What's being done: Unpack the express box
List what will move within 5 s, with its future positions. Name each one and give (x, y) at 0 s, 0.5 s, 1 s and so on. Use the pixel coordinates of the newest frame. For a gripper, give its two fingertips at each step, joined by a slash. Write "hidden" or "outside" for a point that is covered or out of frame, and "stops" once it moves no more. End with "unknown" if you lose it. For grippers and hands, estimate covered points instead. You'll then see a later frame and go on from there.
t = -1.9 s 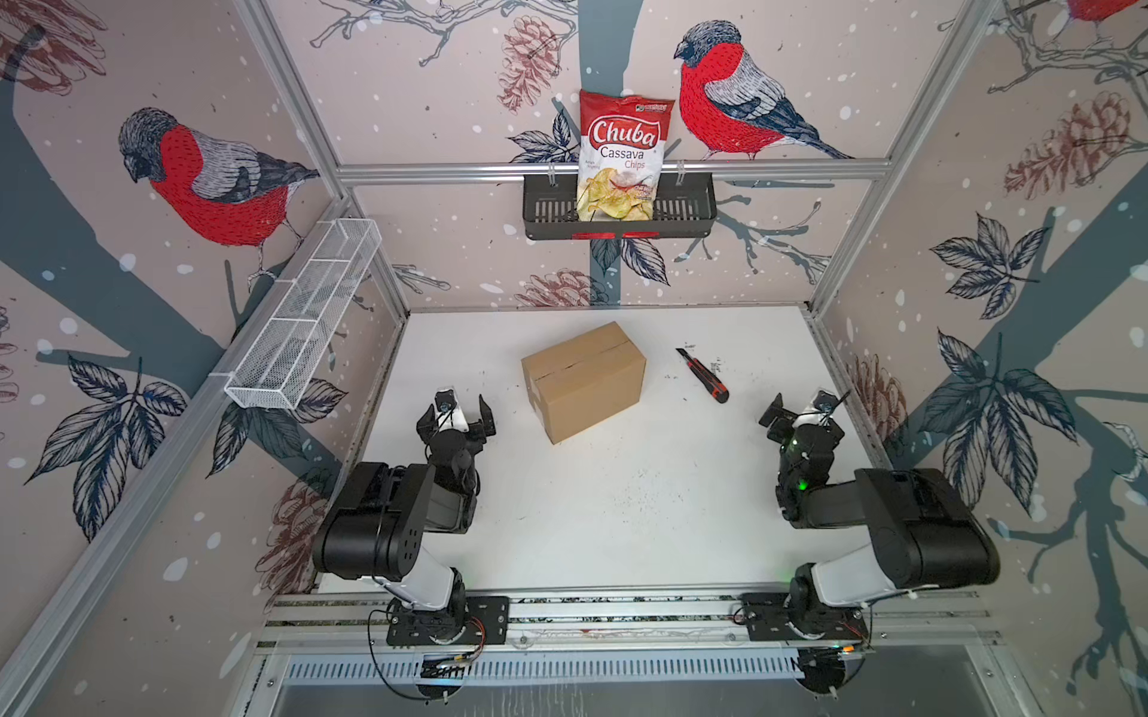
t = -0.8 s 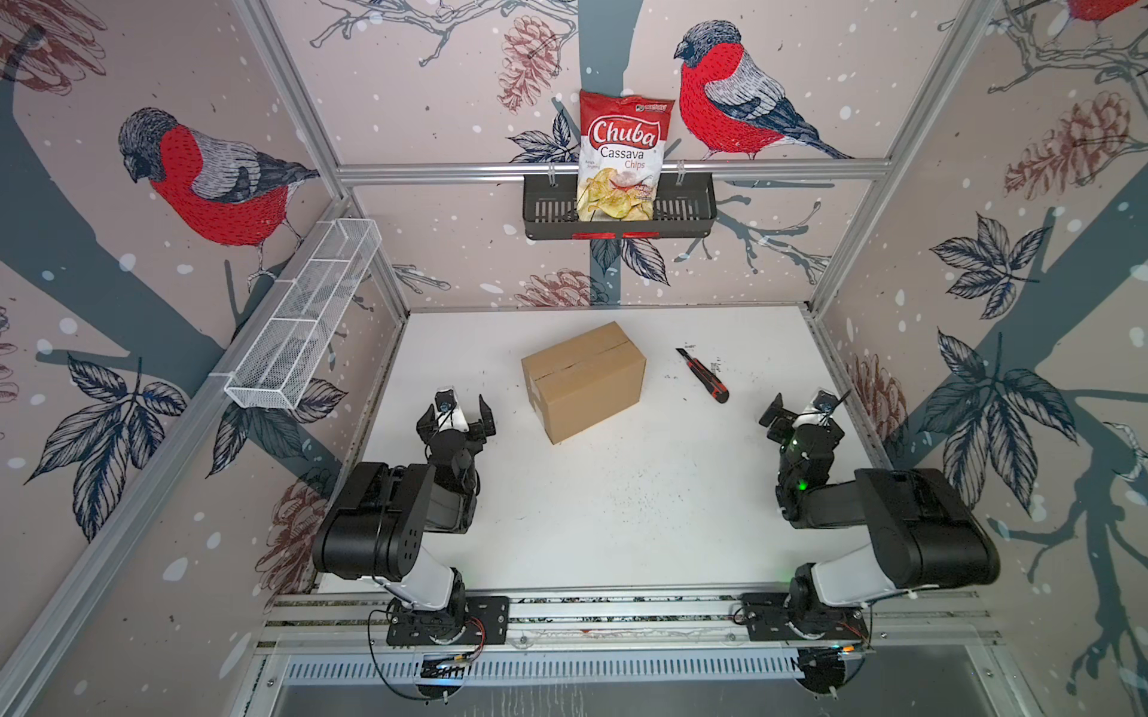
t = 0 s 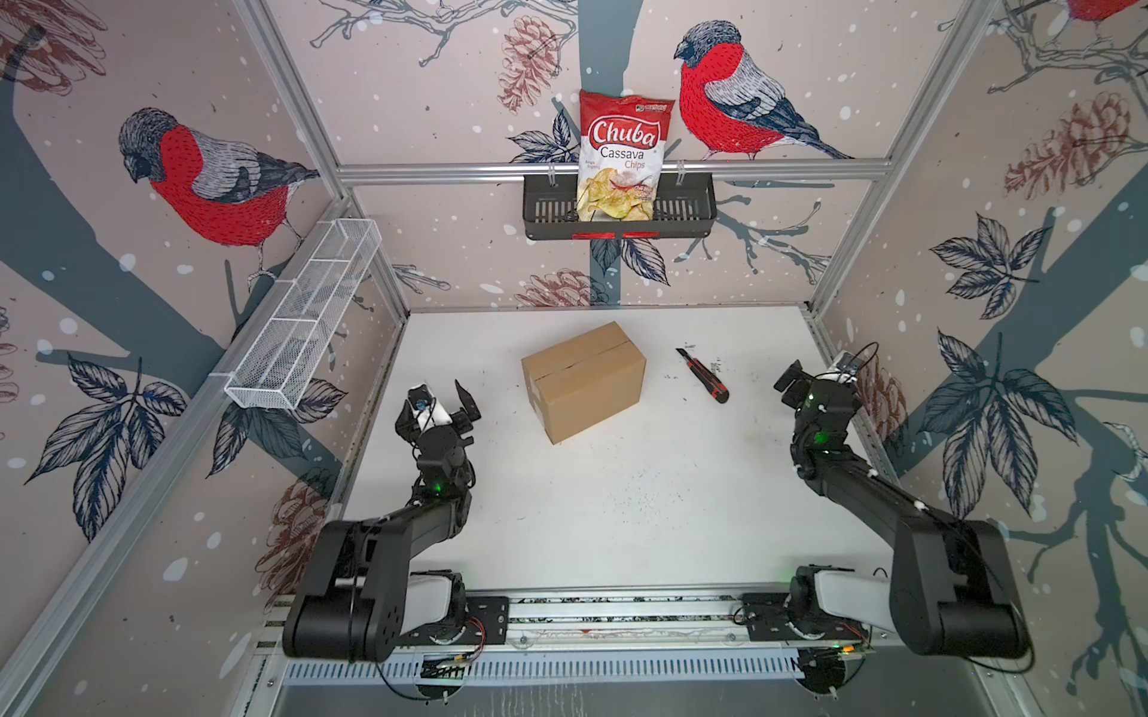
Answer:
brown cardboard box: (585, 382) (585, 382) (585, 382) (585, 382) (585, 382) (589, 394) (612, 409) (623, 414) (611, 430) (612, 441) (613, 443)
robot's left gripper: (409, 401)/(455, 382) (421, 389)/(459, 364) (455, 372)/(479, 356) (481, 348)/(492, 341) (502, 342)/(510, 338) (530, 369)/(536, 367) (567, 418)/(573, 417) (593, 450)/(599, 448) (594, 472)/(600, 470) (575, 470)/(587, 466) (546, 452)/(562, 445)
robot's right gripper: (796, 363)/(841, 387) (778, 362)/(820, 384) (731, 359)/(739, 363) (689, 345)/(691, 346) (656, 342)/(658, 342) (649, 350)/(654, 352) (661, 359)/(670, 363) (649, 377)/(660, 382) (628, 397)/(639, 401) (643, 397)/(662, 403) (681, 373)/(711, 378)

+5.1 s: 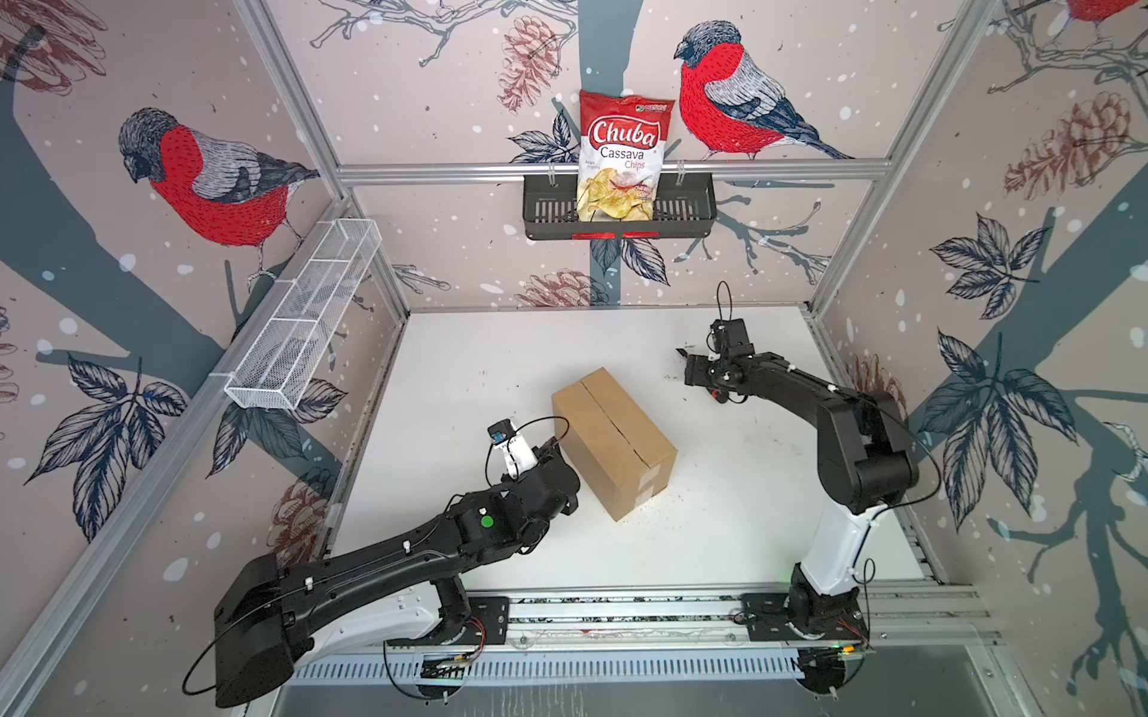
red and black utility knife: (705, 376) (704, 376) (703, 375) (703, 377) (705, 383) (704, 378) (696, 369) (679, 368) stops
robot's left gripper: (539, 448)/(555, 440) (531, 429)/(550, 421) (532, 415)/(552, 408) (545, 400)/(567, 394) (579, 375)/(605, 373) (630, 364)/(654, 364) (658, 358)/(679, 357) (662, 356)/(685, 353) (667, 351)/(686, 347) (673, 350)/(684, 348) (680, 347)/(685, 345)
robot's right gripper: (684, 372)/(715, 376) (690, 375)/(721, 376) (695, 384)/(719, 384) (698, 390)/(712, 390) (703, 404)/(716, 404) (707, 393)/(721, 393) (695, 382)/(709, 381) (678, 385)/(692, 383) stops

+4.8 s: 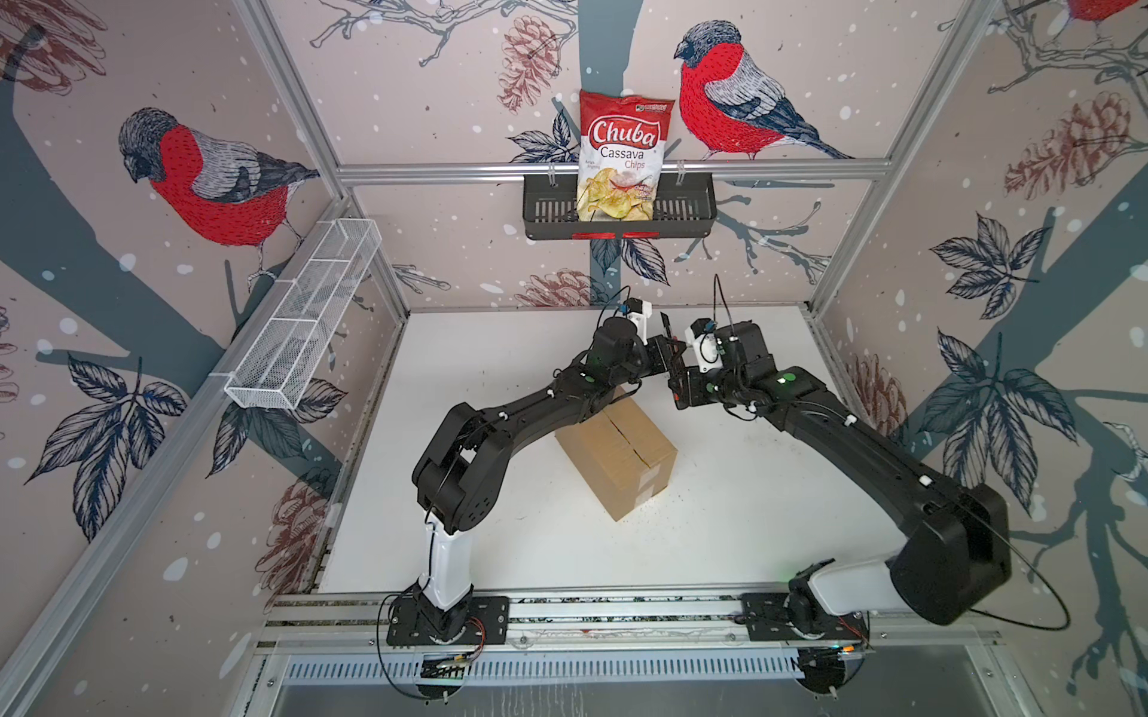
red and black utility knife: (674, 362) (671, 361) (667, 351) (667, 334) (671, 328) (674, 328) stops
robot's left gripper: (680, 346)/(685, 345) (680, 344)/(685, 342) (671, 333)/(676, 332) (666, 314)/(669, 312) (668, 304)/(670, 302) (675, 304)/(676, 301) stops
robot's right gripper: (670, 383)/(683, 381) (672, 381)/(686, 379) (669, 375)/(695, 375) (688, 363)/(703, 370) (684, 337)/(689, 346) (672, 327)/(676, 333) stops

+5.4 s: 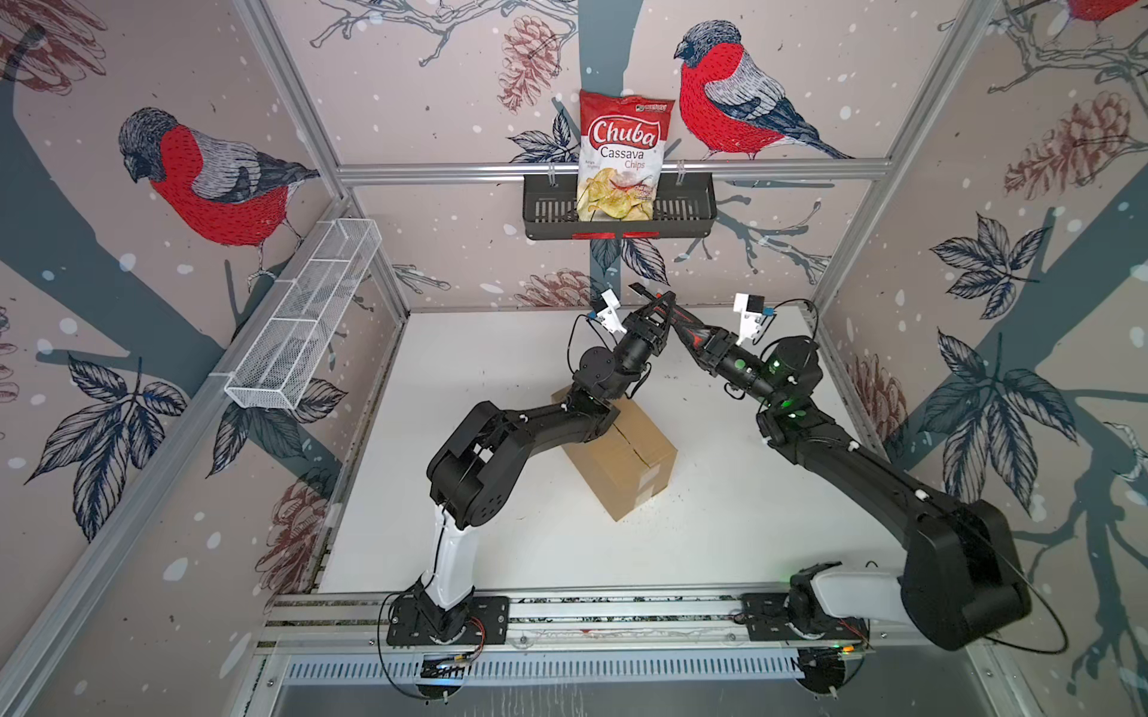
red and black utility knife: (678, 319) (682, 319) (684, 316) (697, 319) (706, 325) (701, 337) (679, 351) (654, 366) (631, 381) (619, 394) (615, 396)
robot's left gripper: (677, 299)/(677, 296) (684, 310)/(684, 305) (680, 318)/(685, 310) (654, 343)/(667, 333) (581, 372)/(612, 358) (555, 416)/(590, 399) stops
robot's right gripper: (676, 324)/(676, 326) (679, 326)/(680, 327) (684, 322)/(685, 324) (701, 319)/(702, 320) (708, 330)/(711, 331) (698, 341)/(702, 341) (680, 356)/(685, 355) (650, 372)/(655, 370) (629, 387)/(634, 384) (618, 397)/(622, 394) (613, 398)/(618, 395)

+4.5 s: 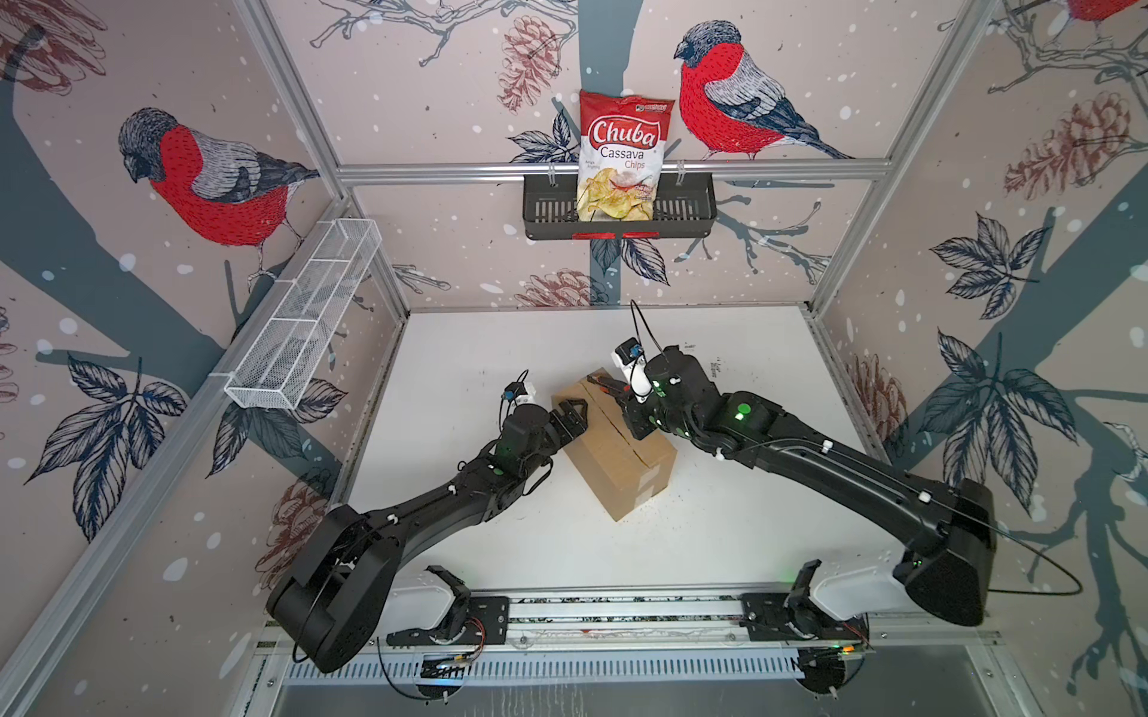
red and black utility knife: (619, 394) (615, 396) (611, 396) (609, 397) (607, 398) (606, 399) (609, 404) (613, 409) (617, 414) (622, 419) (629, 426)
robot's right gripper: (618, 397)/(622, 394) (613, 398)/(618, 395) (610, 398)/(615, 395) (608, 398)/(612, 395) (608, 399)/(612, 396) (606, 401)/(611, 397) (610, 406)/(614, 402) (614, 410)/(619, 407) (618, 415)/(622, 412) (622, 420)/(626, 417) (628, 427)/(632, 423)

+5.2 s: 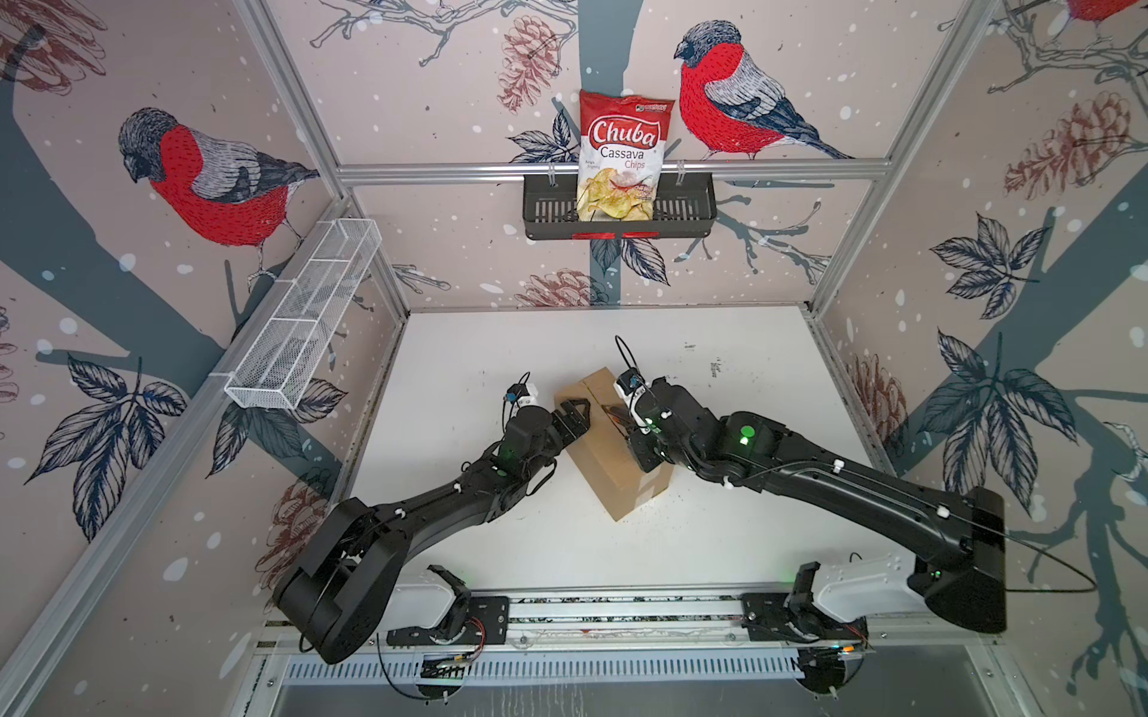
red and black utility knife: (631, 428) (639, 436) (646, 443) (651, 450) (657, 454) (662, 460) (667, 467) (672, 474) (675, 478) (678, 482) (683, 485)
robot's right gripper: (629, 428)/(633, 425) (635, 436)/(639, 432) (640, 443)/(645, 440) (647, 450)/(652, 447) (653, 454)/(658, 451) (657, 463)/(662, 460) (662, 472)/(667, 469) (666, 479)/(671, 476) (672, 487)/(677, 484) (673, 492)/(679, 489) (679, 495)/(685, 492)

